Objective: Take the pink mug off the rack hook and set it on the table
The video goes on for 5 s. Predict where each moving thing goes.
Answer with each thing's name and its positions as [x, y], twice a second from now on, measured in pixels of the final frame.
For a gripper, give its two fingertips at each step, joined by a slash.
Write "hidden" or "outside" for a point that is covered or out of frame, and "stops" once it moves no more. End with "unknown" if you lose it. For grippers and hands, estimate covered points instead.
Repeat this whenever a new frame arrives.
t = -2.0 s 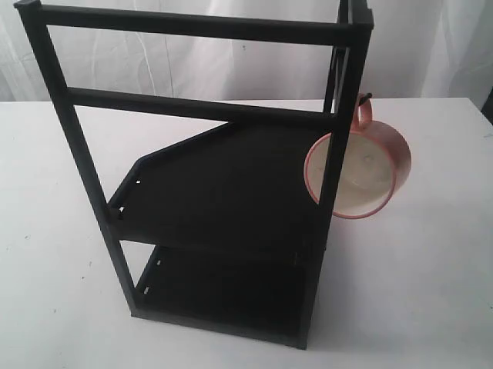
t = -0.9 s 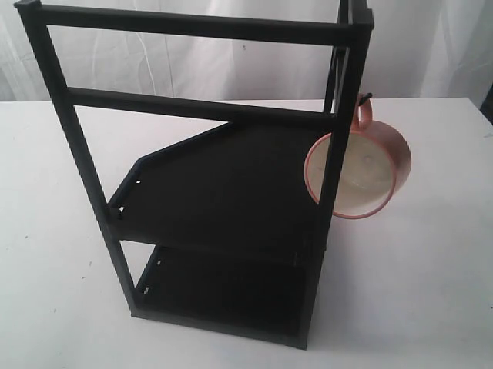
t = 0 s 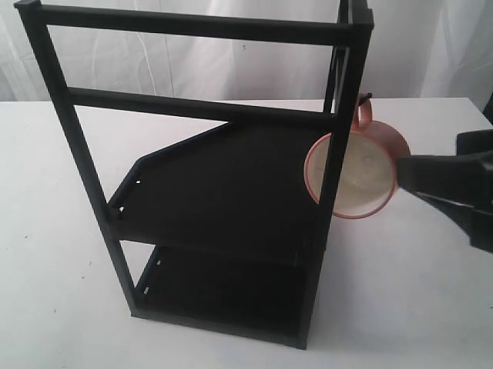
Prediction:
pink mug: [358, 166] [358, 166] [360, 164] [368, 160] [371, 157] [378, 149] [392, 136] [417, 165] [444, 261] [457, 315] [453, 321]
robot's right gripper: [403, 172]/[457, 147] [380, 165]/[432, 143] [382, 157]/[434, 139] [385, 158]/[438, 143] [384, 151]/[406, 144] [394, 141]/[402, 138] [410, 116]/[418, 113] [450, 140]/[459, 138] [477, 261]/[485, 258] [486, 307]/outside [481, 315]/[489, 312]

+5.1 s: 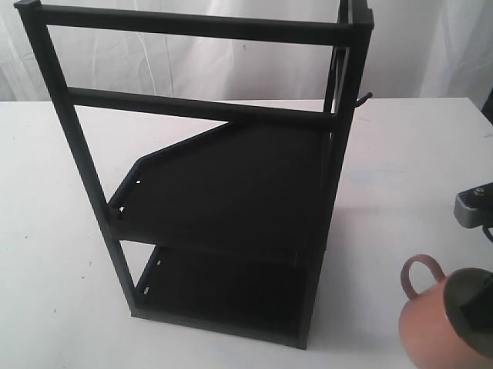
pink mug: [452, 320] [441, 314] [439, 306] [441, 307] [440, 311] [437, 304] [436, 301] [435, 299] [435, 300] [436, 305] [435, 308]
robot's right gripper: [479, 318]/[486, 315] [462, 315]/[470, 312] [459, 299]/[466, 296] [460, 306]/[467, 304] [457, 308]/[464, 306] [453, 298]/[460, 296] [453, 296]/[460, 294] [452, 303]/[459, 301] [452, 302]/[459, 300] [452, 307]/[459, 305] [453, 309]/[460, 307]

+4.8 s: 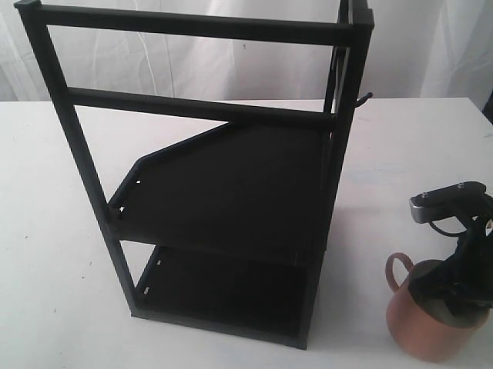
robot's right gripper: [453, 309]/[460, 307] [447, 308]/[465, 303] [442, 303]/[467, 296] [445, 280]/[471, 274] [456, 253]/[485, 246] outside outside outside outside outside outside

